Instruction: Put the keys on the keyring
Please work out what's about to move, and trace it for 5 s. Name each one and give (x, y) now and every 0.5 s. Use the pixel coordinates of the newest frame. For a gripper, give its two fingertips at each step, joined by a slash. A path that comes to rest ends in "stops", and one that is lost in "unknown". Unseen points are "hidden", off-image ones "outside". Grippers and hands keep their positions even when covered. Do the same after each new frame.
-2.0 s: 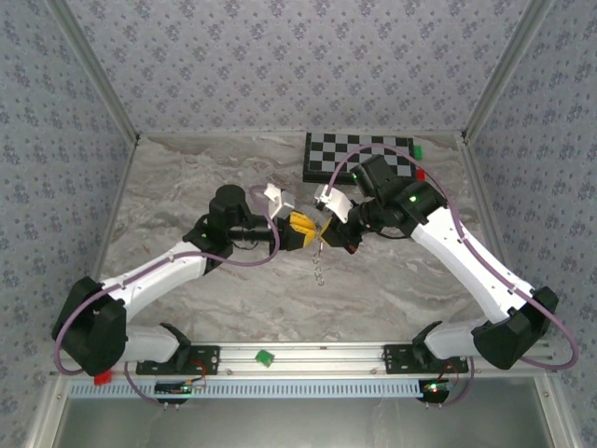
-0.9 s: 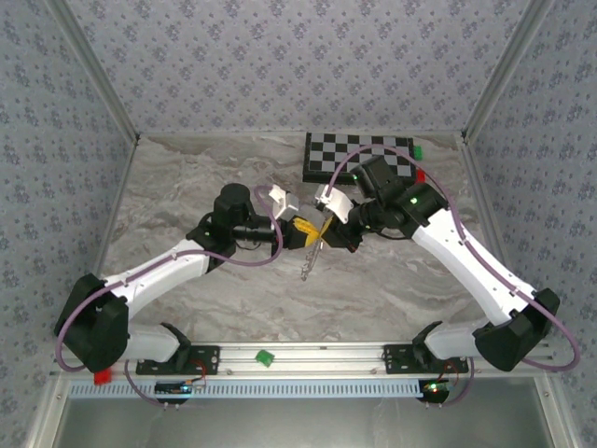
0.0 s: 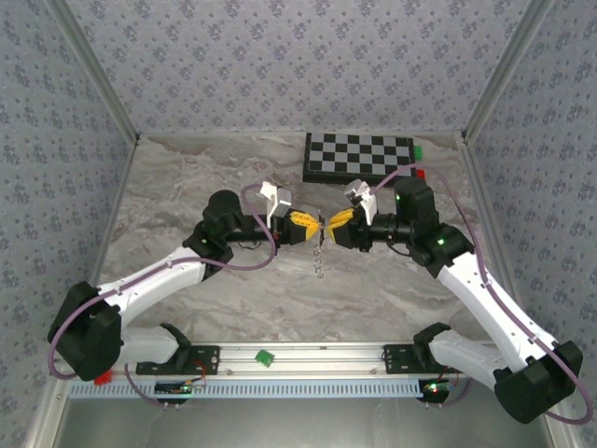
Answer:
metal keyring plate with black-tagged keys: (319, 239) (313, 233) (306, 228) (310, 231) (310, 230) (309, 228) (309, 229) (310, 230) (317, 232) (318, 238) (318, 245)
robot's left gripper: (318, 224)/(318, 224) (318, 222)/(318, 222) (318, 223)/(318, 223) (317, 222)/(317, 222) (317, 217)/(317, 217) (317, 218)/(317, 218) (317, 217)/(317, 217) (317, 217)/(317, 217) (312, 212)/(314, 219) (311, 223)/(313, 231) (313, 227)/(314, 234)
robot's right gripper: (327, 229)/(331, 223) (326, 226)/(326, 226) (320, 234)/(321, 231) (326, 236)/(329, 231) (326, 225)/(331, 218) (319, 226)/(322, 220) (318, 224)/(319, 222) (319, 225)/(319, 225) (325, 224)/(325, 224) (323, 231)/(323, 231) (320, 241)/(320, 241)

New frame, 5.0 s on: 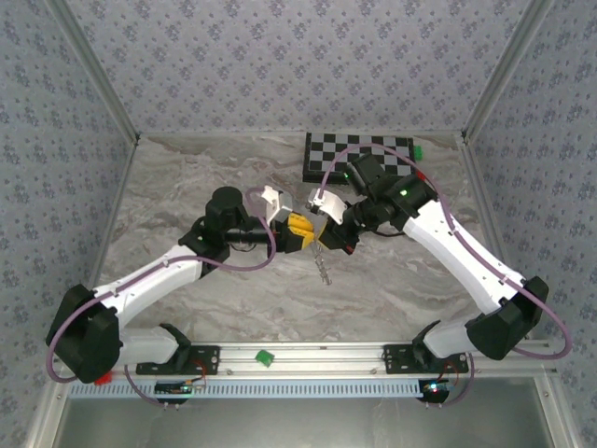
metal keyring plate with black-tagged keys: (318, 245) (316, 245) (317, 246) (314, 245) (313, 240) (312, 231) (310, 222) stops
robot's left gripper: (313, 227)/(314, 234) (311, 225)/(312, 233) (314, 230)/(315, 236) (317, 236)/(317, 236) (317, 232)/(317, 232) (313, 217)/(313, 217) (311, 204)/(311, 204) stops
robot's right gripper: (320, 241)/(320, 241) (320, 241)/(320, 241) (320, 240)/(320, 240) (321, 240)/(321, 240) (321, 242)/(324, 235) (333, 230)/(338, 223) (325, 208)/(329, 203) (322, 207)/(322, 206) (317, 215)/(317, 215) (317, 217)/(322, 209) (313, 231)/(319, 220)

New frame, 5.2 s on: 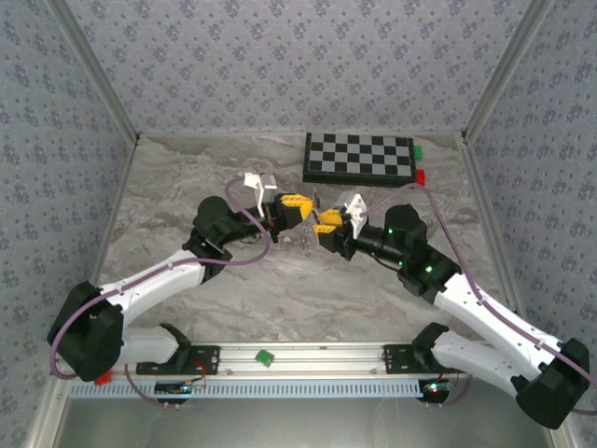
metal keyring plate with black-tagged keys: (309, 218) (309, 218) (310, 218) (311, 220) (312, 221) (315, 222) (319, 220) (318, 217) (298, 203) (284, 184) (291, 200)
robot's left gripper: (311, 201)/(311, 201) (311, 200)/(311, 200) (311, 201)/(311, 201) (312, 202)/(312, 202) (314, 206)/(314, 206) (318, 210)/(318, 210) (318, 207)/(320, 213) (296, 183)/(310, 202) (261, 176)/(286, 195) (253, 177)/(280, 195) (255, 177)/(282, 194)
robot's right gripper: (314, 227)/(319, 218) (314, 220)/(321, 212) (316, 218)/(319, 215) (317, 217)/(317, 217) (321, 219)/(321, 219) (330, 213)/(330, 213) (334, 211)/(334, 211) (328, 211)/(328, 211) (301, 192)/(301, 192) (279, 170)/(279, 170) (289, 200)/(289, 200)

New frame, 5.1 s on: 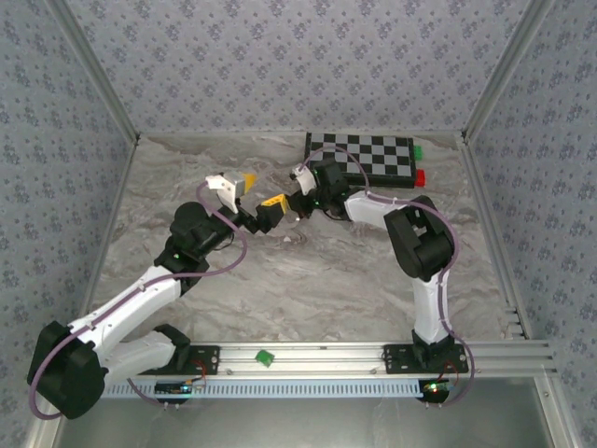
metal keyring plate with black-tagged keys: (293, 203) (288, 197) (288, 192) (294, 209) (301, 214) (307, 217) (313, 219) stops
robot's left gripper: (255, 177)/(282, 194) (255, 177)/(282, 194) (255, 177)/(281, 193) (257, 178)/(283, 193) (257, 178)/(283, 194) (257, 178)/(283, 194) (258, 178)/(283, 194) (259, 178)/(284, 194) (259, 180)/(286, 192) (225, 194)/(258, 193) (165, 202)/(200, 193)
robot's right gripper: (289, 201)/(289, 201) (285, 186)/(285, 186) (288, 186)/(288, 186) (298, 205)/(298, 205) (311, 210)/(311, 210) (322, 222)/(322, 222) (331, 228)/(336, 225) (334, 226)/(339, 224) (336, 218)/(347, 215) (368, 209)/(402, 208) (405, 205)/(441, 210)

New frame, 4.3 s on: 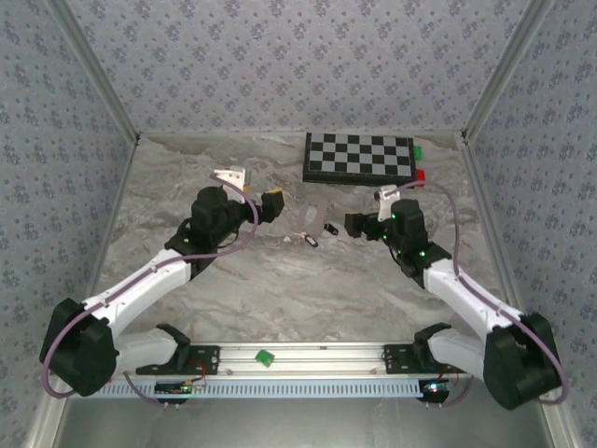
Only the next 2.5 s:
robot's left gripper: (248, 184)/(278, 189) (188, 198)/(224, 191) (155, 225)/(188, 216) (158, 219)/(190, 212) (165, 221)/(197, 216) (166, 220)/(197, 216)
robot's right gripper: (350, 214)/(381, 209) (395, 203)/(431, 208) (410, 211)/(444, 217) (402, 217)/(435, 220) (402, 211)/(434, 214) (401, 212)/(433, 214)

